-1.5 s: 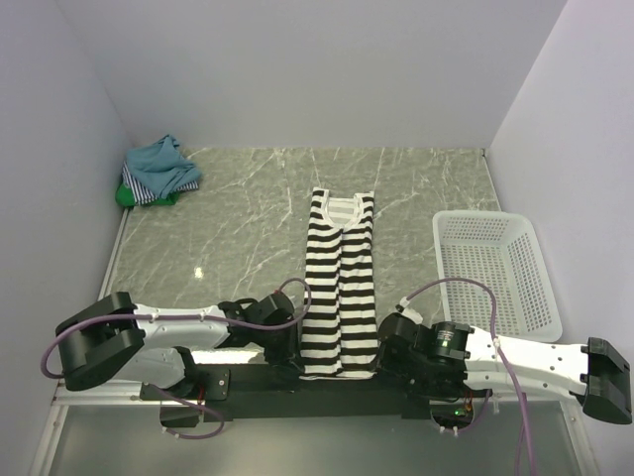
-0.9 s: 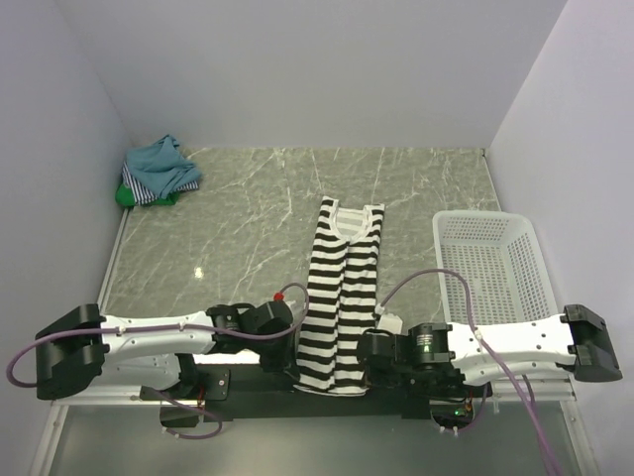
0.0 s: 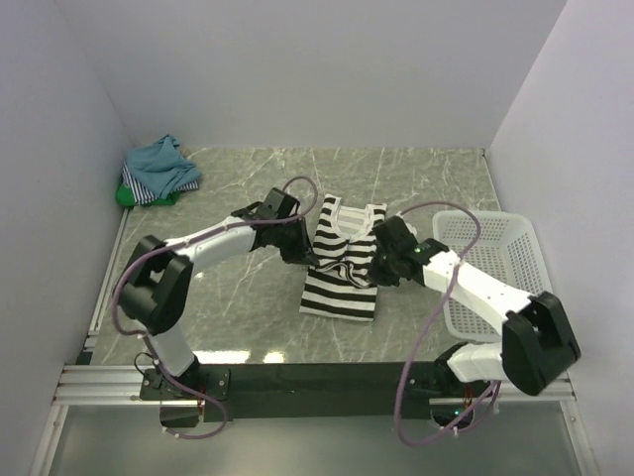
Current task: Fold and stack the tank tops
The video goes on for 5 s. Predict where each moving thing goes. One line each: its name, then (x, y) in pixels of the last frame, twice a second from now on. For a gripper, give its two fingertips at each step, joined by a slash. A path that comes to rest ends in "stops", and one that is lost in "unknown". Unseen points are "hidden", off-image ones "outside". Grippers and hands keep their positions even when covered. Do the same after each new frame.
black-and-white striped tank top: (344, 261) (344, 256) (344, 251) (344, 246) (344, 246) (344, 246) (340, 249) (336, 253) stops
robot's left gripper: (319, 263)/(319, 263) (323, 240)/(323, 240) (321, 234)/(323, 233) (306, 214)/(314, 208) (327, 256)/(328, 256) (320, 280)/(321, 280) (315, 282)/(315, 282) (299, 285)/(299, 285) (296, 285)/(296, 285) (292, 266)/(297, 263) (273, 283)/(285, 277)
robot's right gripper: (368, 279)/(368, 279) (365, 261)/(365, 261) (362, 250)/(374, 257) (367, 227)/(380, 233) (335, 243)/(346, 246) (340, 235)/(348, 240) (346, 224)/(355, 228) (344, 263)/(353, 267) (352, 262)/(361, 266) (359, 255)/(369, 259) (336, 308)/(350, 310)

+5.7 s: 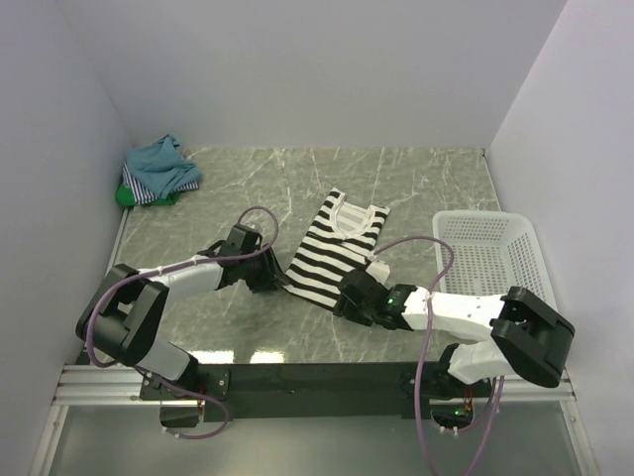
black-and-white striped tank top: (335, 254) (335, 254) (335, 254) (335, 254) (335, 254) (335, 254) (335, 254) (335, 254) (334, 257) (327, 279) (316, 299)
robot's left gripper: (277, 287)/(288, 282) (281, 285)/(290, 281) (282, 285)/(288, 282) (283, 285)/(288, 282) (283, 285)/(288, 283) (284, 285)/(288, 283) (285, 285)/(287, 284) (285, 285)/(287, 284) (288, 285)/(288, 285) (277, 313)/(277, 313) (255, 297)/(255, 297)
robot's right gripper: (334, 309)/(349, 314) (342, 307)/(356, 314) (343, 304)/(358, 311) (339, 302)/(354, 308) (339, 311)/(351, 315) (339, 313)/(352, 317) (342, 307)/(355, 312) (338, 306)/(349, 310) (340, 307)/(340, 307) (332, 338)/(332, 338) (295, 353)/(295, 353)

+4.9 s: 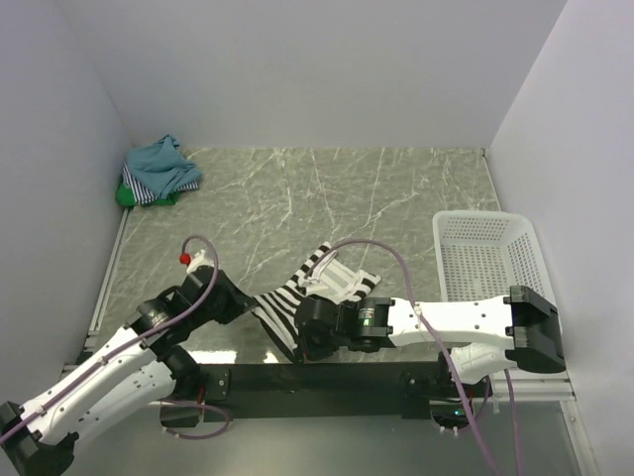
black-and-white striped tank top: (314, 302) (330, 279) (342, 259) (338, 255) (298, 280) (282, 294) (286, 296) (299, 278) (305, 265) stops
robot's left gripper: (254, 302)/(254, 302) (283, 260)/(283, 260) (308, 233)/(308, 233) (296, 231)/(296, 231) (243, 249)/(243, 249) (242, 258)/(242, 258) (272, 248)/(272, 248) (296, 233)/(296, 233) (308, 225)/(310, 224) (300, 206)/(315, 198) (283, 230)/(297, 223)
robot's right gripper: (298, 356)/(298, 356) (316, 318)/(316, 318) (334, 290)/(334, 290) (335, 281)/(335, 281) (275, 316)/(275, 316) (256, 325)/(256, 325) (288, 307)/(288, 307) (304, 308)/(308, 315) (332, 274)/(343, 281) (343, 267)/(359, 269) (333, 281)/(346, 279)

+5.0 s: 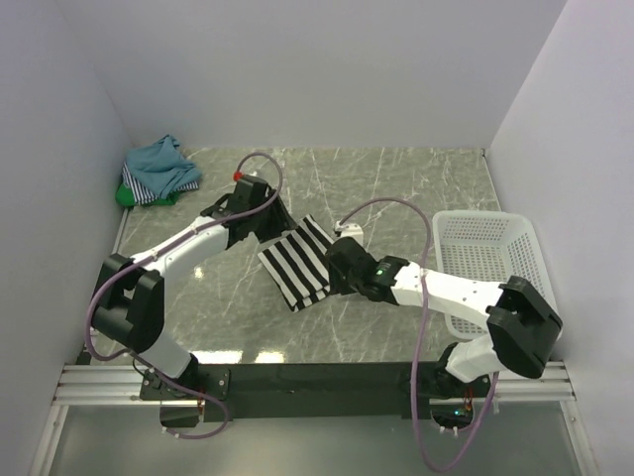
black-and-white striped tank top: (305, 265) (305, 265) (305, 265) (305, 265) (305, 265) (305, 265) (305, 267) (292, 273) (270, 281) (265, 286) (259, 291)
robot's left gripper: (282, 233)/(296, 225) (291, 211)/(306, 204) (296, 229)/(313, 221) (304, 223)/(318, 214) (309, 223)/(316, 219) (312, 224)/(312, 224) (300, 222)/(300, 222) (249, 233)/(249, 233) (208, 263)/(208, 263) (192, 267)/(192, 267) (184, 263)/(184, 263)
robot's right gripper: (332, 282)/(345, 280) (338, 260)/(355, 258) (335, 260)/(354, 256) (335, 264)/(353, 259) (336, 266)/(350, 262) (340, 263)/(340, 263) (330, 253)/(330, 253) (270, 279)/(270, 279) (238, 302)/(238, 302) (216, 311)/(216, 311) (197, 320)/(197, 320)

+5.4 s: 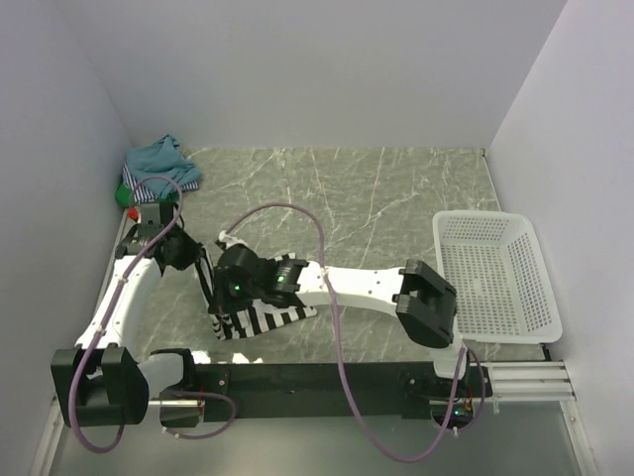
black-and-white striped tank top: (255, 295) (267, 288) (288, 287) (312, 291) (335, 293) (350, 295) (360, 298) (360, 298) (359, 298) (321, 297) (303, 288)
robot's left gripper: (200, 254)/(200, 254) (245, 236)/(245, 236) (290, 238)/(290, 238) (325, 247)/(325, 247) (349, 254)/(349, 254) (364, 248)/(370, 246) (327, 230)/(342, 224) (303, 274)/(316, 267) (313, 278)/(324, 273) (288, 268)/(297, 260) (258, 260)/(268, 252)
robot's right gripper: (210, 312)/(210, 312) (241, 295)/(241, 295) (281, 297)/(281, 297) (316, 305)/(316, 305) (342, 311)/(342, 311) (367, 320)/(367, 320) (380, 306)/(389, 311) (374, 296)/(390, 300) (370, 293)/(377, 295) (329, 290)/(329, 290) (307, 271)/(307, 271)

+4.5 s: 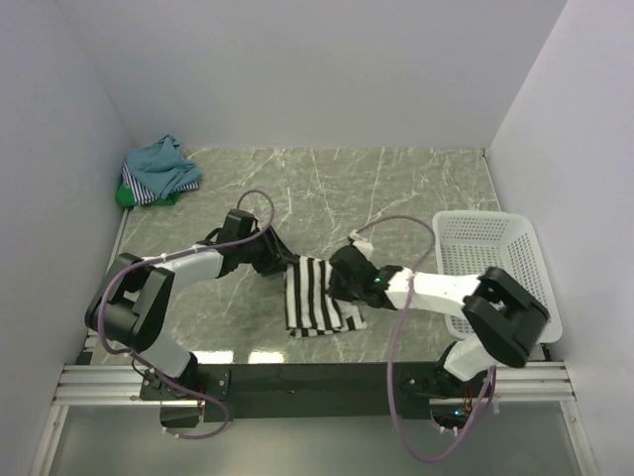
black-and-white striped tank top: (321, 297) (303, 288) (301, 287) (309, 289) (309, 289) (309, 289) (308, 292) (313, 294) (317, 295) (300, 259) (279, 222)
robot's left gripper: (288, 268)/(297, 260) (258, 260)/(268, 252) (270, 272)/(281, 266) (271, 283)/(284, 277) (272, 270)/(286, 264) (265, 285)/(280, 277) (267, 300)/(283, 290) (279, 294)/(293, 285) (292, 289)/(295, 288) (282, 254)/(282, 254) (239, 189)/(239, 189)
robot's right gripper: (329, 290)/(329, 290) (307, 271)/(307, 271) (326, 277)/(326, 277) (333, 276)/(335, 276) (314, 280)/(319, 280) (286, 309)/(289, 308) (287, 317)/(288, 317) (289, 317)/(289, 317) (287, 316)/(290, 315) (299, 270)/(310, 270) (327, 254)/(339, 253)

